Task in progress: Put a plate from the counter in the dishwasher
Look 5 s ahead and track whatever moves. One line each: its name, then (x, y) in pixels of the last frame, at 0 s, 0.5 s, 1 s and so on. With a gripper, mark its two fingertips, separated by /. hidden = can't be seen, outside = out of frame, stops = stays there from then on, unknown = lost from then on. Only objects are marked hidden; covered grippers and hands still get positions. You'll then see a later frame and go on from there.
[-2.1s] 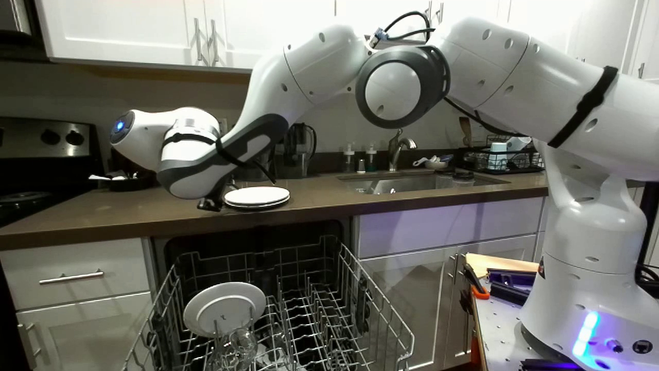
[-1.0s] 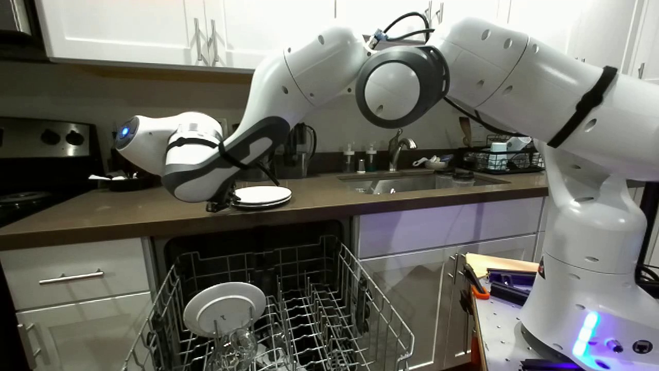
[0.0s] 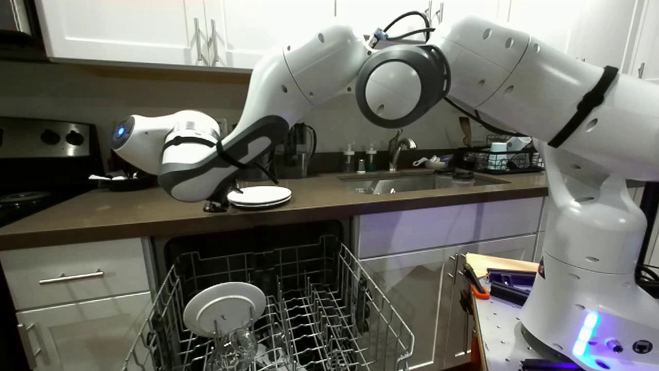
gripper: (241, 193)/(236, 206) (241, 198)/(240, 201) (241, 199)/(240, 202) (244, 198)/(242, 201) stops

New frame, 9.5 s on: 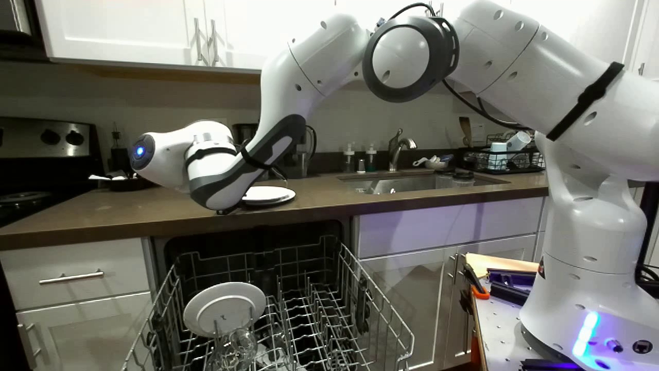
white plate: (257, 194) (257, 193) (257, 192) (257, 189) (259, 184) (256, 183) (256, 189) (260, 193) (258, 198) (252, 205) (246, 211)
gripper: (244, 196)/(243, 202) (246, 196)/(245, 198) (247, 194)/(247, 196) (243, 192)/(243, 194) (243, 186)/(243, 189) (238, 184)/(238, 187) (240, 193)/(239, 196) (244, 196)/(244, 198) (237, 205)/(237, 208) (231, 210)/(231, 213) (223, 211)/(222, 214)

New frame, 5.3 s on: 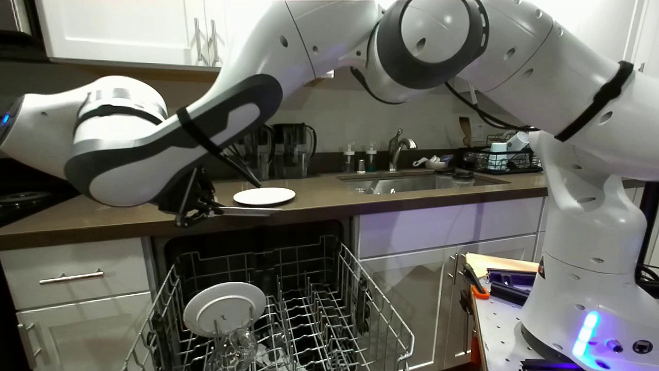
white plate: (244, 211) (247, 212) (246, 212) (238, 219) (229, 233) (225, 244) (226, 248) (226, 252) (224, 257) (230, 257) (239, 254)
gripper: (221, 208)/(220, 211) (225, 209)/(224, 212) (225, 211)/(225, 214) (216, 215)/(215, 219) (201, 229)/(200, 232) (205, 234)/(204, 237) (209, 233)/(208, 235) (207, 242)/(206, 244) (206, 246)/(205, 248) (212, 247)/(210, 249) (222, 240)/(221, 243)

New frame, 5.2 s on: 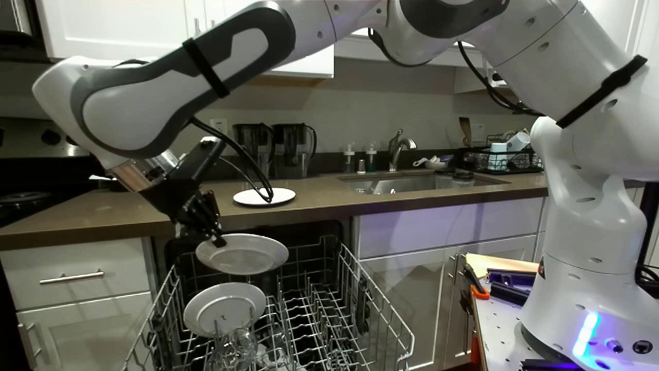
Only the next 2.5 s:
white plate: (242, 254) (233, 252) (215, 258) (214, 283) (216, 325) (223, 325)
gripper: (224, 241)/(223, 243) (215, 237)/(214, 240) (204, 240)/(203, 243) (206, 242)/(206, 245) (207, 244)/(206, 247) (210, 248)/(209, 250)

